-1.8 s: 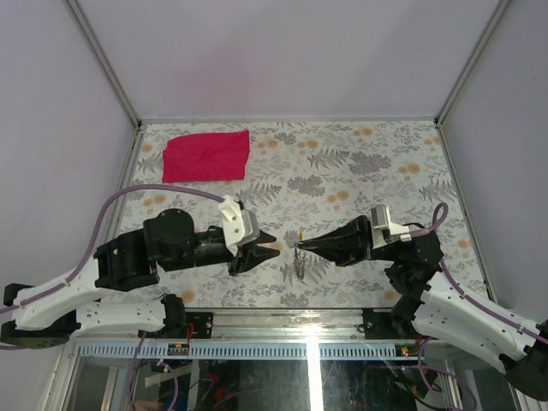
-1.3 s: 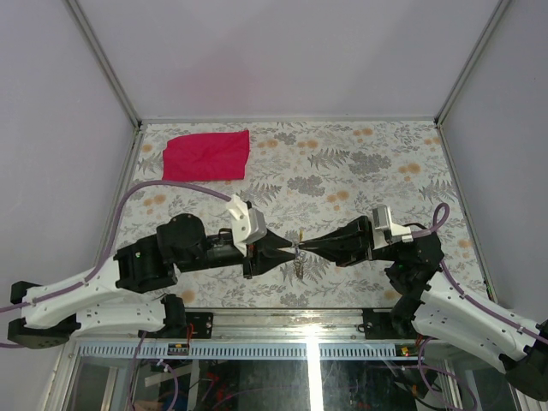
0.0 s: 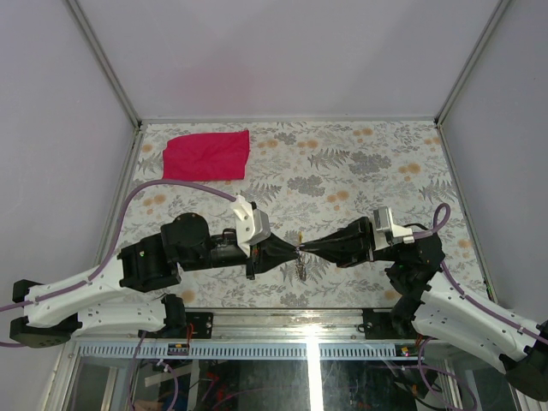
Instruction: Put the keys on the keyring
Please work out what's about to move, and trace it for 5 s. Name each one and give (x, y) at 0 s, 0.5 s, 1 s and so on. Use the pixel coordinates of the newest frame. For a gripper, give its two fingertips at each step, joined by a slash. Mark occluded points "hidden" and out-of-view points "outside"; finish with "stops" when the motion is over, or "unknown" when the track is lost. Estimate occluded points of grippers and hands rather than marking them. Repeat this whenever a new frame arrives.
large metal keyring with yellow clasp: (301, 259) (301, 259) (302, 259) (303, 259) (303, 260) (303, 261) (304, 261) (302, 260) (297, 259) (288, 260) (289, 260)
robot's left gripper: (299, 252)/(300, 256) (299, 253)/(300, 256) (301, 252)/(302, 257) (300, 250)/(301, 257) (300, 249)/(301, 257) (301, 251)/(302, 255) (303, 253)/(303, 254) (298, 249)/(298, 250) (294, 251)/(295, 252) (283, 253)/(283, 254) (282, 255)/(283, 256)
robot's right gripper: (301, 245)/(301, 245) (301, 247)/(301, 247) (302, 246)/(302, 246) (304, 248)/(304, 248) (304, 248)/(304, 248) (303, 250)/(303, 250) (303, 250)/(303, 250) (313, 252)/(314, 240) (306, 250)/(307, 239) (301, 257)/(301, 247) (294, 257)/(294, 248)

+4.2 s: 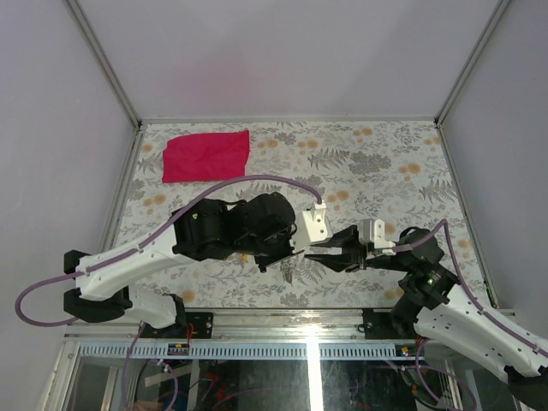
robot's left gripper: (286, 254)/(286, 255) (282, 254)/(282, 255) (283, 256)/(283, 256) (283, 256)/(283, 257) (282, 256)/(282, 257) (282, 256)/(283, 257) (282, 256)/(282, 257) (279, 251)/(281, 258) (282, 248)/(284, 257) (296, 253)/(298, 260) (298, 253)/(299, 259)
robot's right gripper: (304, 254)/(305, 243) (298, 259)/(298, 249) (292, 257)/(292, 248) (290, 256)/(289, 249) (288, 257)/(288, 249) (287, 257)/(286, 252) (286, 255)/(286, 255) (292, 254)/(292, 254) (297, 253)/(297, 253) (300, 249)/(300, 249) (301, 249)/(301, 249)

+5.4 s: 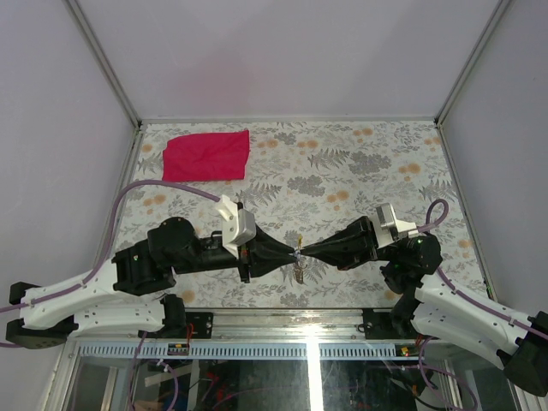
large metal keyring with yellow clasp: (299, 260) (300, 263) (301, 263) (298, 262) (292, 258) (293, 258) (294, 258) (296, 259) (297, 260) (295, 254) (297, 240)
robot's left gripper: (296, 253)/(298, 259) (301, 255)/(302, 257) (304, 255)/(304, 256) (294, 249)/(294, 250) (291, 250)/(292, 250) (289, 252)/(289, 252) (288, 251)/(288, 252) (287, 249)/(288, 251) (278, 244)/(280, 251) (279, 236)/(284, 248) (281, 235)/(291, 255)
robot's right gripper: (302, 249)/(302, 249) (302, 251)/(302, 251) (305, 252)/(305, 252) (308, 252)/(308, 243) (302, 252)/(302, 241) (294, 251)/(294, 241) (292, 251)/(292, 245) (292, 249)/(292, 249) (297, 249)/(297, 249) (299, 240)/(299, 240) (303, 238)/(303, 238)

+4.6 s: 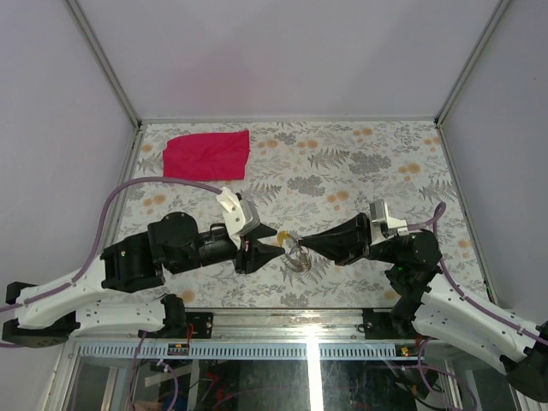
large metal keyring with yellow clasp: (295, 252) (298, 236) (304, 225) (312, 222) (315, 215) (315, 215) (315, 214) (313, 224) (311, 231) stops
robot's left gripper: (279, 235)/(286, 250) (281, 236)/(292, 256) (289, 229)/(307, 254) (297, 216)/(321, 241) (302, 210)/(319, 225) (305, 210)/(315, 220) (310, 214)/(312, 216) (308, 229)/(310, 231) (303, 233)/(305, 235) stops
robot's right gripper: (300, 239)/(300, 239) (303, 236)/(303, 236) (313, 212)/(313, 212) (319, 202)/(319, 202) (319, 199)/(319, 199) (320, 197)/(320, 197) (322, 198)/(322, 198) (338, 194)/(346, 188) (338, 221)/(345, 209) (318, 232)/(323, 217) (309, 226)/(312, 212)

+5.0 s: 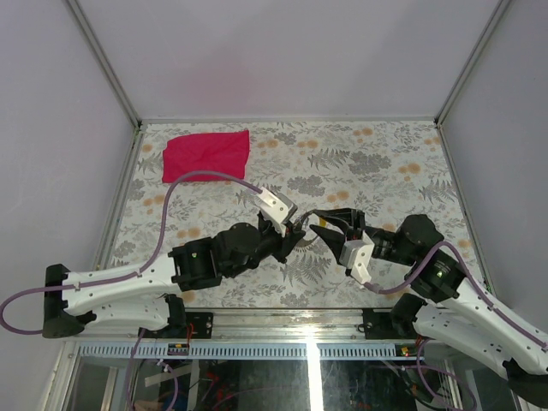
large metal keyring with yellow clasp: (307, 229) (308, 228) (308, 227) (307, 226) (306, 226) (301, 234) (306, 226) (301, 225) (315, 237) (313, 258) (316, 256)
robot's left gripper: (302, 230)/(304, 231) (302, 229)/(305, 231) (302, 229)/(305, 231) (302, 228)/(304, 230) (301, 227)/(303, 229) (298, 223)/(307, 233) (294, 218)/(311, 241) (282, 203)/(305, 235) (290, 217)/(304, 250) (303, 234)/(307, 256) (309, 247)/(309, 257)
robot's right gripper: (309, 225)/(312, 212) (306, 225)/(308, 213) (302, 226)/(303, 217) (302, 219)/(302, 218) (306, 214)/(306, 214) (303, 213)/(303, 213) (306, 212)/(306, 212) (302, 214)/(302, 214) (314, 234)/(314, 234) (315, 251)/(315, 251) (317, 246)/(317, 246)

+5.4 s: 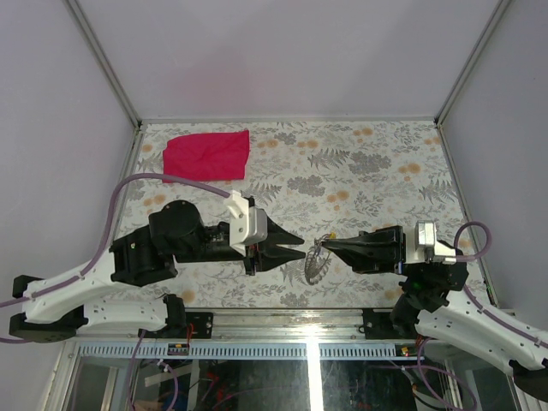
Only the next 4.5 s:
large metal keyring with yellow clasp: (319, 259) (317, 264) (320, 256) (318, 259) (308, 269) (301, 267) (296, 261) (294, 260) (288, 266) (287, 266)
robot's left gripper: (307, 245)/(307, 254) (313, 242)/(314, 251) (320, 249)/(320, 253) (320, 252)/(320, 253) (310, 252)/(310, 253) (300, 259)/(300, 260) (289, 255)/(289, 256) stops
robot's right gripper: (322, 240)/(322, 240) (322, 243)/(322, 243) (322, 248)/(322, 248) (322, 248)/(321, 248) (331, 247)/(334, 237) (319, 256)/(321, 247) (300, 263)/(301, 252) (293, 260)/(293, 252) stops

